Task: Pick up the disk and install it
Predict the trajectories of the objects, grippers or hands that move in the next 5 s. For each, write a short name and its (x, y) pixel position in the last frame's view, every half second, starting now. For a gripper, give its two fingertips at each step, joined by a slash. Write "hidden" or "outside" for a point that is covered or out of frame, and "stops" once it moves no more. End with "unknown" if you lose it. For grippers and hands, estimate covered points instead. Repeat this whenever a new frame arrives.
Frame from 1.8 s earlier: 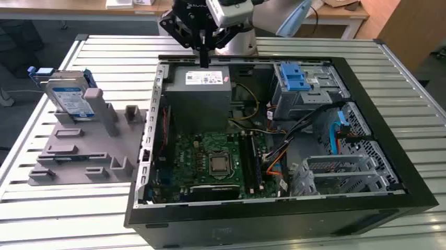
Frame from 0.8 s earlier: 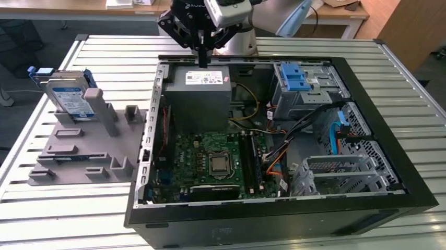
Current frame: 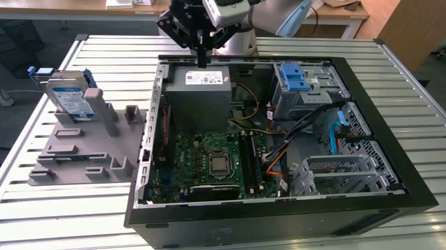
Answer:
gripper: (203, 65)/(203, 65) (203, 65)/(202, 65) (202, 65)/(202, 65) (201, 65)/(201, 65) (200, 65)/(200, 65) (200, 65)/(199, 65) (199, 65)/(198, 65) (197, 66)/(197, 65) (195, 66)/(195, 66) (193, 66)/(193, 66) (192, 66)/(191, 66)

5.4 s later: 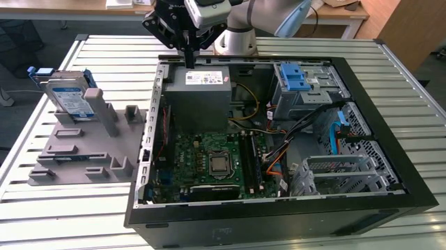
gripper: (191, 66)/(191, 66) (190, 66)/(190, 66) (188, 66)/(188, 66) (186, 66)/(186, 66) (183, 66)/(183, 66) (181, 66)/(181, 66) (179, 66)/(178, 66) (176, 66)/(176, 66) (174, 66)/(173, 66) (171, 66)/(171, 66) (169, 66)/(169, 66)

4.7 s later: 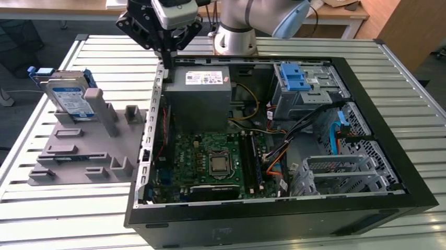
gripper: (171, 66)/(170, 66) (168, 66)/(168, 66) (166, 66)/(165, 66) (165, 66)/(165, 66) (165, 66)/(164, 66) (162, 66)/(162, 66) (160, 66)/(159, 66) (157, 66)/(157, 66) stops

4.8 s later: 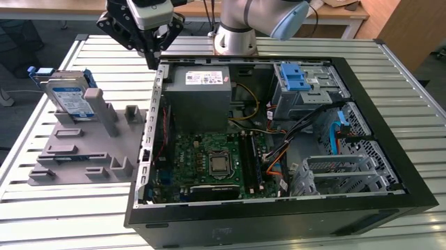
gripper: (155, 66)/(155, 66) (154, 66)/(154, 66) (152, 67)/(151, 67) (149, 67)/(149, 67) (148, 67)/(148, 67) stops

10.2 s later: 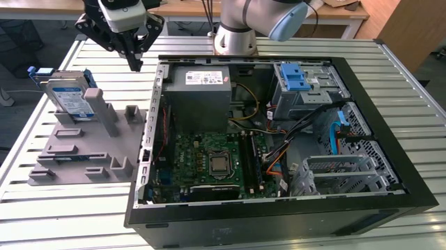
gripper: (138, 68)/(138, 68) (137, 68)/(137, 68) (137, 68)/(136, 68) (136, 68)/(136, 68) (135, 68)/(135, 68) (134, 68)/(134, 68) (132, 68)/(132, 68) (130, 67)/(129, 67) (127, 64)/(127, 64) stops

